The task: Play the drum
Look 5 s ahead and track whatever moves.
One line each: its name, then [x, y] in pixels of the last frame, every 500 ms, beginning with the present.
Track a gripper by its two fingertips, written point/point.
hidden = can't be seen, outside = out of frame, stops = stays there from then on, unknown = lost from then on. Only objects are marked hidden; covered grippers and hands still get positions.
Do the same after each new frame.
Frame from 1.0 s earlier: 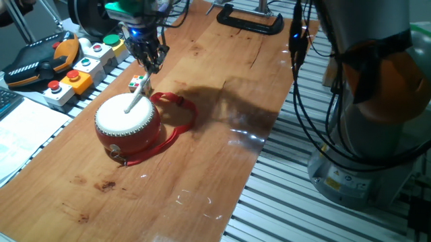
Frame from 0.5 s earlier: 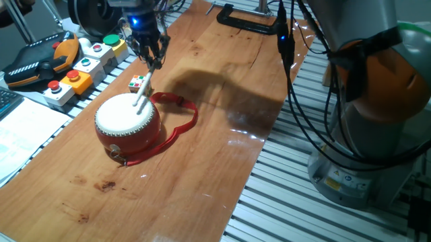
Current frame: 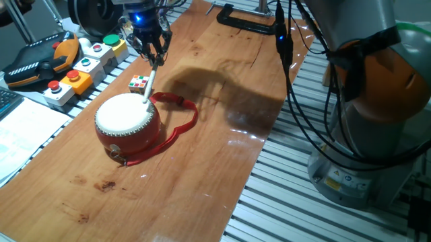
white wooden drumstick: [152, 79] [157, 79] [162, 78] [167, 80] [168, 85] [168, 90] [168, 94] [170, 94] stops
gripper: [155, 65]/[159, 64] [159, 63]/[163, 63] [163, 64]/[167, 64] [165, 66]/[169, 66] [166, 73]/[170, 72] [165, 77]/[169, 76] [163, 79]/[170, 79] [162, 76]/[168, 75] [162, 69]/[164, 69] [164, 63]/[164, 63] [166, 62]/[166, 62]

